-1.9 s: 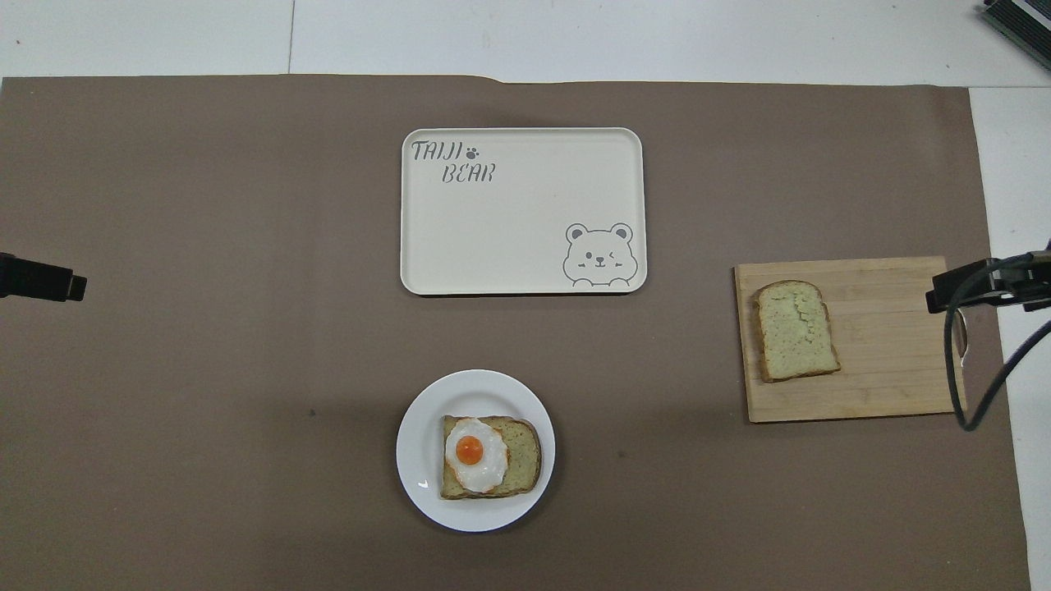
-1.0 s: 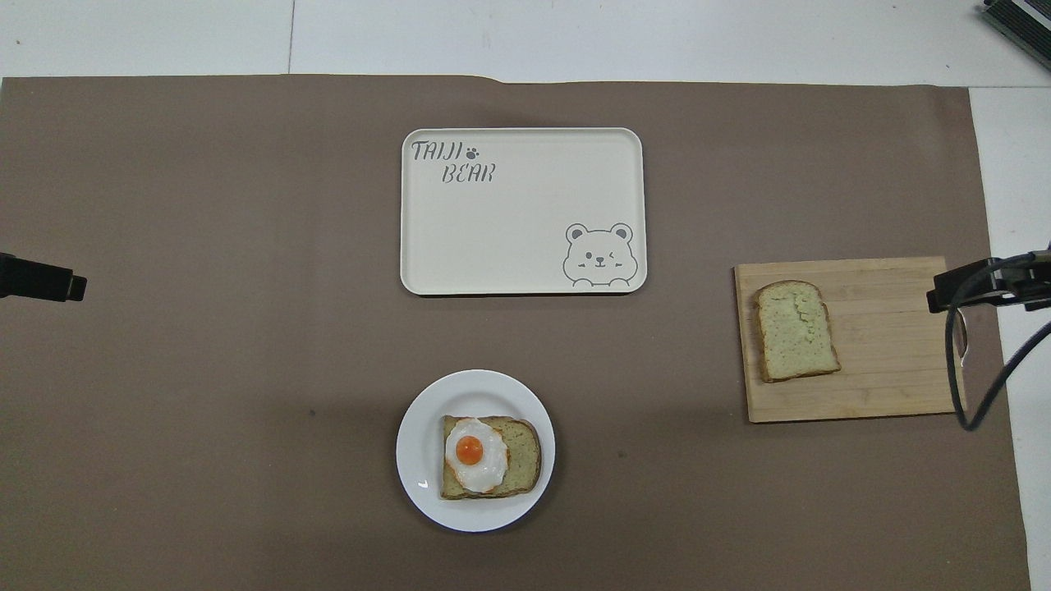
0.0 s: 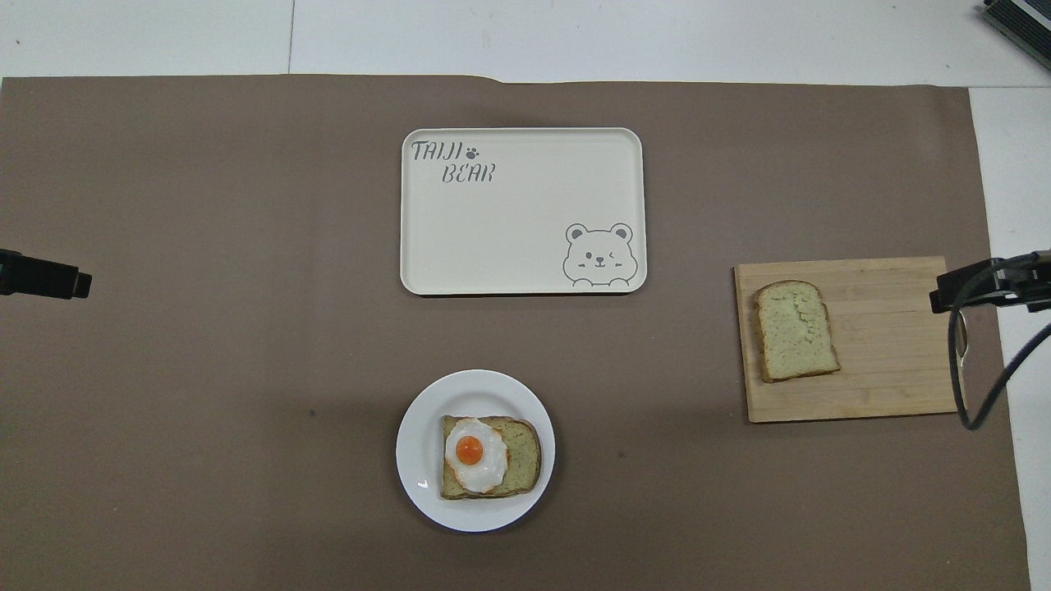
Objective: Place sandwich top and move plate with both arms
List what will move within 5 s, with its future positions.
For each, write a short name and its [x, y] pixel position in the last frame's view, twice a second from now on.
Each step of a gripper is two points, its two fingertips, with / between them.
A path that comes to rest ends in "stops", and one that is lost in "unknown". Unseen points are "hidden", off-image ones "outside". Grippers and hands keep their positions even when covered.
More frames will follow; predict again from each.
plain bread slice: [795, 330] [795, 330] [795, 330] [795, 330] [795, 330] [795, 330] [797, 330] [805, 326] [811, 318] [789, 318] [691, 344]
robot's right gripper: [1029, 300]/[938, 302] [1018, 299]/[930, 300] [994, 301]/[914, 307] [908, 310]/[843, 316] [866, 319]/[817, 323] [843, 331]/[812, 332] [827, 331]/[820, 332] [839, 326]/[835, 326] [853, 313]/[849, 313] [831, 315]/[827, 316] [723, 339]/[719, 340]

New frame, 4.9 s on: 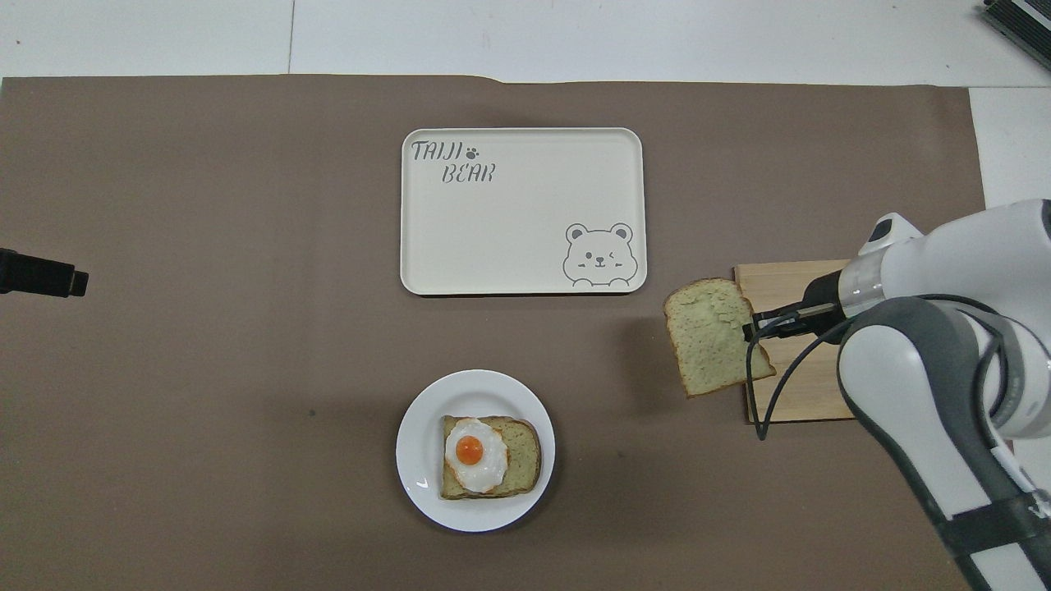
plain bread slice: [716, 337] [603, 372] [521, 425] [483, 448] stops
robot's left gripper: [72, 285]/outside [78, 285]/outside [83, 267]/outside [81, 266]/outside [81, 272]/outside [96, 294]/[7, 280] [192, 310]/[128, 304] [264, 354]/[211, 350] [349, 375]/[305, 375] [393, 416]/[358, 416] [411, 435]/[386, 434]
robot's right gripper: [749, 333]/[745, 333] [639, 370]/[635, 370] [550, 429]/[546, 429] [515, 450]/[504, 450] [592, 393]/[537, 384] [715, 318]/[651, 309] [873, 277]/[799, 285] [996, 291]/[909, 296] [1011, 298]/[921, 304] stops

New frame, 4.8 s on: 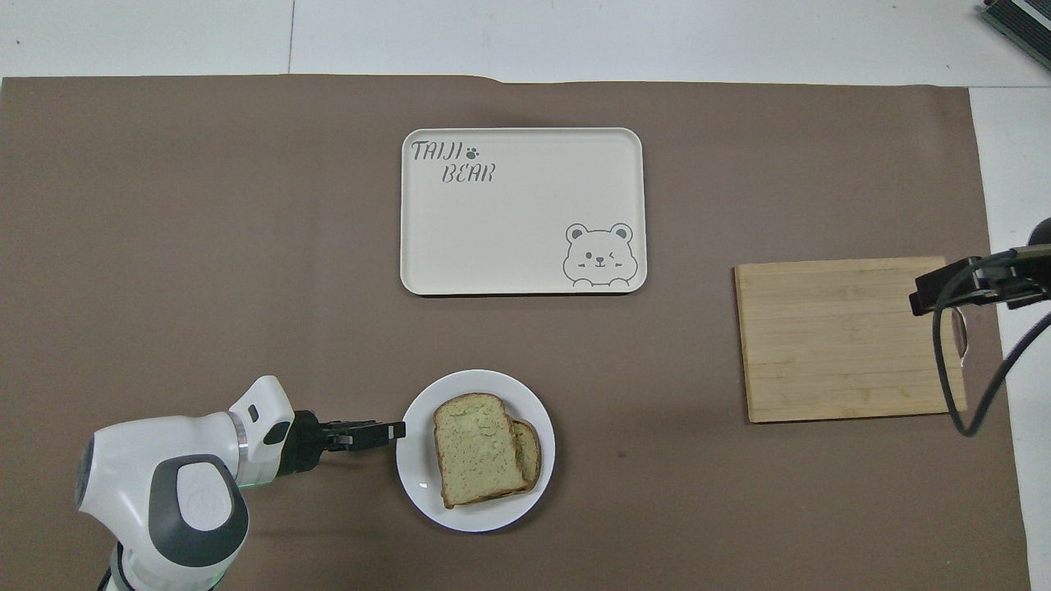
plain bread slice: [478, 450] [478, 450] [478, 450] [479, 446] [480, 398] [481, 291] [487, 222] [512, 209] [520, 206] stops
white round plate: [475, 450] [475, 450] [475, 450] [476, 448] [475, 402] [477, 294] [482, 226] [506, 212] [515, 210] stops
bread slice with egg topping: [489, 456] [489, 456] [489, 456] [491, 454] [492, 407] [495, 298] [501, 230] [523, 217] [531, 215] stops
robot's left gripper: [402, 429]/[375, 428] [415, 448]/[391, 447] [419, 449]/[403, 449] [411, 450]/[408, 450] [405, 414]/[404, 414] [406, 310]/[405, 311] [417, 244]/[416, 245] [446, 231]/[444, 232] [463, 221]/[457, 226] [448, 174]/[413, 194] [402, 115]/[362, 136]

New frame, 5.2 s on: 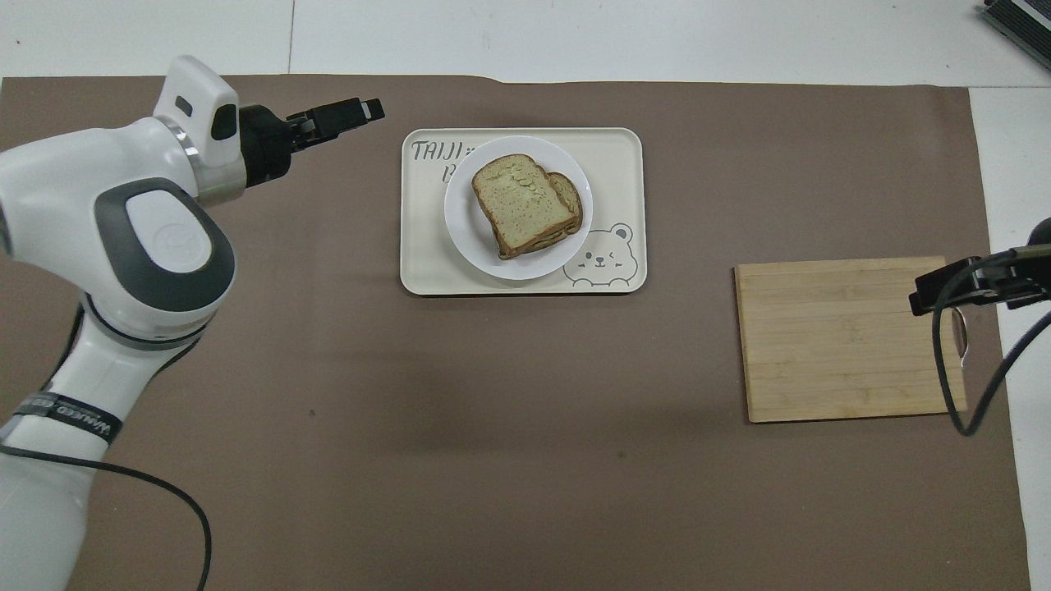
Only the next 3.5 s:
robot's left gripper: [373, 107]/[330, 125] [227, 187]/[153, 170] [117, 215]/[30, 199] [41, 270]/outside [40, 291]/outside [122, 300]/[35, 281] [96, 279]/[0, 267] [125, 281]/[30, 272]

